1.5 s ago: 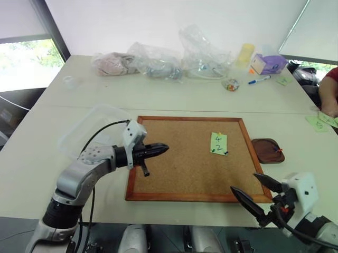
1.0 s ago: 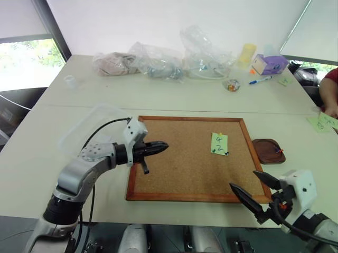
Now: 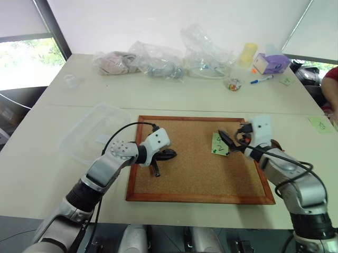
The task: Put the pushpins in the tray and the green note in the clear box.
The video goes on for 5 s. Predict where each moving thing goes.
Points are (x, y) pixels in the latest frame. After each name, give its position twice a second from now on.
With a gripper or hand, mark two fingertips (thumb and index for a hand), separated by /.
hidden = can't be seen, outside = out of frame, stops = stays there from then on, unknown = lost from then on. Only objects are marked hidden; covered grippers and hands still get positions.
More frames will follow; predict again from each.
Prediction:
right gripper: (219, 130)/(241, 124) (221, 127)/(236, 122) (224, 123)/(231, 120) (229, 121)/(231, 120) (264, 145)/(266, 144) (263, 147)/(273, 145) (254, 143)/(276, 140) (229, 144)/(252, 141) (224, 147)/(231, 145) (230, 141)/(232, 140) (260, 146)/(262, 145)
human hand: (330, 118)/(336, 126) (328, 115)/(335, 125) (326, 113)/(334, 124) (325, 112)/(334, 125) (324, 112)/(333, 125) (326, 116)/(336, 129) (330, 121)/(337, 130) stops

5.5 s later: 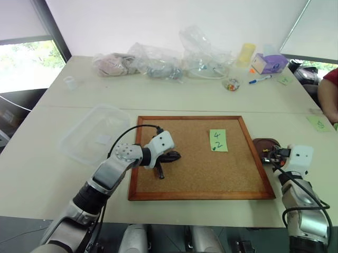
green note marked 4 2: (219, 140) (218, 140) (218, 140) (218, 140) (218, 140) (222, 137) (226, 126) (225, 122) (224, 118) (223, 119) (219, 124)
yellow pushpin: (266, 151) (256, 144) hidden hidden (256, 144) hidden (306, 177) (304, 184) (302, 191) (301, 193) hidden
wood-framed cork board: (196, 158) (196, 158) (196, 158) (196, 158) (196, 158) (200, 155) stops
left gripper: (181, 156)/(180, 154) (181, 156)/(180, 154) (181, 156)/(180, 154) (181, 156)/(180, 154) (181, 156)/(180, 154) (180, 152)/(178, 151) (189, 138)/(188, 136) (203, 129)/(203, 127) (218, 120)/(217, 118) (222, 118)/(222, 117) (219, 122)/(218, 121)
right gripper: (269, 149)/(273, 146) (259, 144)/(280, 144) (248, 128)/(275, 125) (206, 145)/(221, 140) (210, 146)/(212, 144) (215, 142)/(217, 141) (218, 133)/(220, 132) (218, 129)/(220, 128) (217, 125)/(219, 123) (225, 127)/(227, 126) (246, 138)/(248, 136)

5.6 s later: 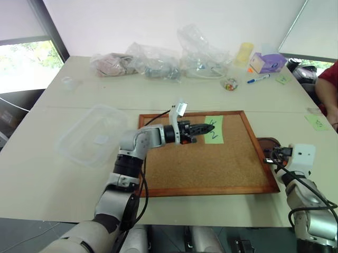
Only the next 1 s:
green note marked 4 2: (214, 130) (205, 122) (182, 101)
wood-framed cork board: (199, 154) (196, 154) (192, 154)
left gripper: (214, 128)/(214, 126) (206, 120)/(205, 119) (182, 98)/(182, 97)
right gripper: (270, 150)/(273, 149) (264, 134)/(285, 132) (238, 120)/(266, 110)

